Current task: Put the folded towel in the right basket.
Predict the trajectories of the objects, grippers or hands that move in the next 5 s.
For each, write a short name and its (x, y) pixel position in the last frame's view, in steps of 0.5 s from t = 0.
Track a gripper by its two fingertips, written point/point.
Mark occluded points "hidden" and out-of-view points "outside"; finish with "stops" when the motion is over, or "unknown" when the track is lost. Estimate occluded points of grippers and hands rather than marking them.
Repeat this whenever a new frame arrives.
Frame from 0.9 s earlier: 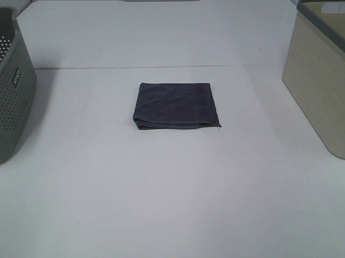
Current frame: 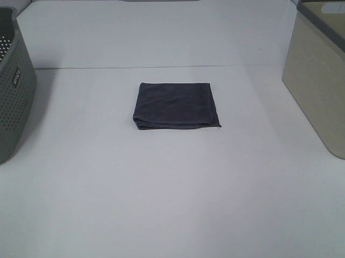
black robot gripper: outside outside outside outside outside outside outside outside (209, 34)/(248, 57) (196, 73)/(229, 89) (198, 92)/(230, 105)

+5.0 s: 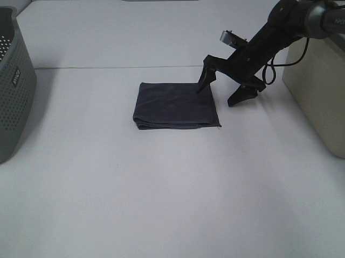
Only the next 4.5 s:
dark folded towel: (176, 106) (172, 107) (155, 108) (208, 66) (300, 17) hidden hidden hidden hidden hidden
black robot gripper: (198, 92)/(230, 105) (176, 96)/(208, 106) (173, 112)/(181, 112) (211, 49)/(216, 51) outside outside outside outside outside outside

